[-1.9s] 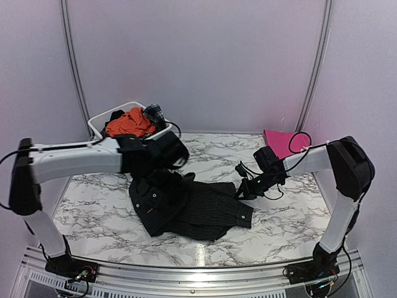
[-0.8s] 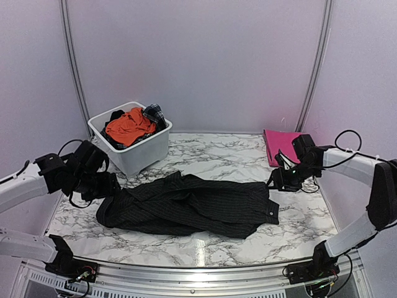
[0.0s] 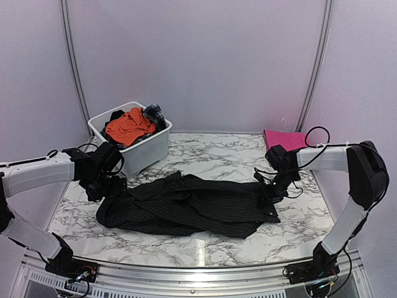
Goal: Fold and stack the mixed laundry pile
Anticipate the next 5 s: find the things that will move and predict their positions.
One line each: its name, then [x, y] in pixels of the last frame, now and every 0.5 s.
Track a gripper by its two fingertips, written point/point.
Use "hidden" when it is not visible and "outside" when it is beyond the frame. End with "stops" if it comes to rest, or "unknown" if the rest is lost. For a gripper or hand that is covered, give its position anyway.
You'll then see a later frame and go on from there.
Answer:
black pinstriped shirt: [189, 206] [217, 193] [235, 191] [228, 194] [213, 202] [209, 204] [210, 203] [209, 202] [209, 202] [209, 203] [212, 200]
robot's left gripper: [102, 197]/[125, 194] [106, 205]/[127, 203] [146, 210]/[165, 206] [166, 207]/[166, 207] [129, 209]/[129, 209] [127, 208]/[127, 208] [125, 206]/[125, 206] [123, 204]/[123, 204] stops
robot's right gripper: [259, 206]/[264, 205] [277, 150]/[277, 150] [276, 150]/[276, 150] [284, 154]/[284, 154] [278, 202]/[283, 202] [270, 200]/[284, 200] [271, 190]/[285, 189] [273, 185]/[289, 184] [263, 187]/[275, 186] [268, 199]/[273, 199] [278, 192]/[278, 192]

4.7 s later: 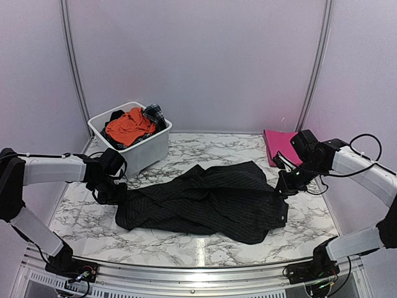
black pinstriped shirt: [209, 204] [214, 197] [207, 188] [206, 192] [207, 194] [207, 194] [207, 193] [208, 192] [208, 192] [207, 191] [219, 193]
robot's left gripper: [122, 203]/[122, 203] [124, 204]/[124, 204] [124, 196]/[124, 196] [120, 188]/[124, 188] [138, 172]/[155, 175] [161, 195]/[171, 201] [164, 183]/[164, 183] [177, 193]/[187, 206] [199, 206]/[204, 222] [203, 196]/[203, 196] [238, 222]/[239, 224]
robot's right gripper: [274, 195]/[274, 195] [289, 161]/[289, 161] [272, 75]/[272, 75] [242, 97]/[253, 100] [249, 131]/[262, 134] [237, 177]/[248, 178] [242, 189]/[253, 191] stops

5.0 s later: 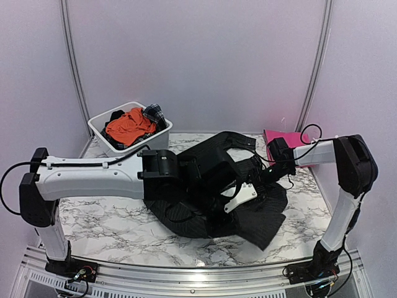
black pinstriped shirt: [220, 194] [220, 199] [219, 201] [217, 200] [208, 198] [208, 199] [203, 207] [201, 210] [201, 210] [212, 207] [231, 200]
robot's left gripper: [236, 224]/[238, 228] [166, 167]/[181, 173] [170, 191]/[182, 196] [149, 195]/[149, 195] [106, 211]/[115, 208] [143, 189]/[152, 189] [124, 212]/[130, 212] [148, 169]/[159, 170] [153, 175]/[164, 178] [147, 179]/[156, 182] [151, 174]/[158, 177]
robot's right gripper: [242, 187]/[252, 189] [243, 171]/[252, 173] [243, 180]/[252, 183] [244, 190]/[254, 192] [243, 189]/[251, 192] [245, 175]/[253, 177] [256, 204]/[264, 208] [255, 163]/[265, 165] [253, 177]/[263, 177] [273, 175]/[273, 175] [294, 158]/[294, 158]

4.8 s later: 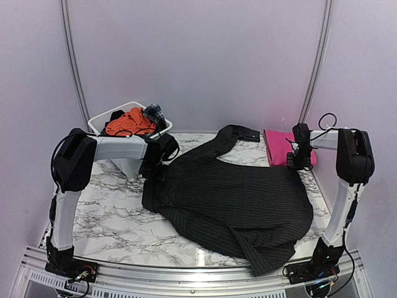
black pinstriped shirt: [231, 201] [232, 199] [232, 197] [230, 201] [222, 204] [217, 208] [217, 215] stops
robot's left gripper: [150, 177]/[157, 179] [166, 169]/[180, 176] [188, 203]/[196, 211] [161, 225]/[167, 233] [157, 182]/[169, 187] [144, 205]/[153, 209] [150, 172]/[163, 176] [164, 160]/[174, 163] [169, 161]/[179, 165] [171, 164]/[178, 166] [174, 166]/[174, 166]
robot's right gripper: [294, 169]/[294, 169] [287, 158]/[298, 159] [259, 183]/[269, 185] [260, 207]/[270, 210] [260, 184]/[269, 188] [258, 207]/[268, 210] [271, 177]/[281, 181] [279, 173]/[287, 175] [278, 179]/[287, 180] [275, 178]/[284, 180] [280, 181]/[280, 182]

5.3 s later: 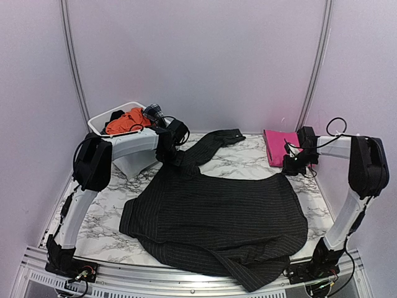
black pinstriped shirt: [216, 215] [218, 213] [217, 217] [215, 223] [215, 223] [214, 223] [211, 219] stops
robot's left gripper: [173, 163]/[173, 163] [168, 146]/[168, 146] [159, 164]/[159, 164] [158, 191]/[163, 195] [138, 179]/[148, 181] [136, 198]/[141, 199] [137, 178]/[149, 180] [143, 190]/[156, 192] [144, 197]/[157, 199] [151, 200]/[151, 200] [150, 183]/[150, 183]
robot's right gripper: [282, 173]/[282, 173] [286, 163]/[286, 163] [290, 179]/[290, 179] [290, 187]/[293, 188] [286, 174]/[294, 177] [272, 197]/[279, 199] [279, 179]/[285, 183] [278, 193]/[284, 196] [279, 193]/[280, 193] [280, 188]/[280, 188] [284, 180]/[284, 180]

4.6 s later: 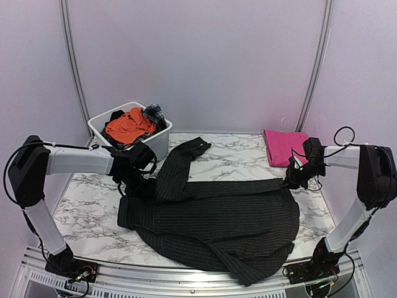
black pinstriped shirt: [211, 218] [210, 219] [210, 220] [210, 222] [210, 222] [210, 222] [211, 223] [211, 224] [211, 224] [212, 225] [215, 228]
robot's left gripper: [151, 197]/[151, 197] [149, 180]/[149, 180] [143, 186]/[143, 186] [141, 211]/[141, 211] [142, 188]/[150, 189] [153, 190]/[161, 192] [145, 203]/[153, 206] [159, 158]/[172, 161] [174, 159]/[187, 164] [183, 165]/[183, 165] [179, 196]/[181, 198]
robot's right gripper: [281, 186]/[281, 186] [284, 178]/[284, 178] [286, 189]/[286, 189] [283, 205]/[283, 205] [285, 164]/[292, 167] [266, 191]/[271, 193] [268, 189]/[275, 192] [265, 174]/[272, 177] [264, 176]/[271, 180] [260, 175]/[268, 180] [240, 178]/[247, 183]

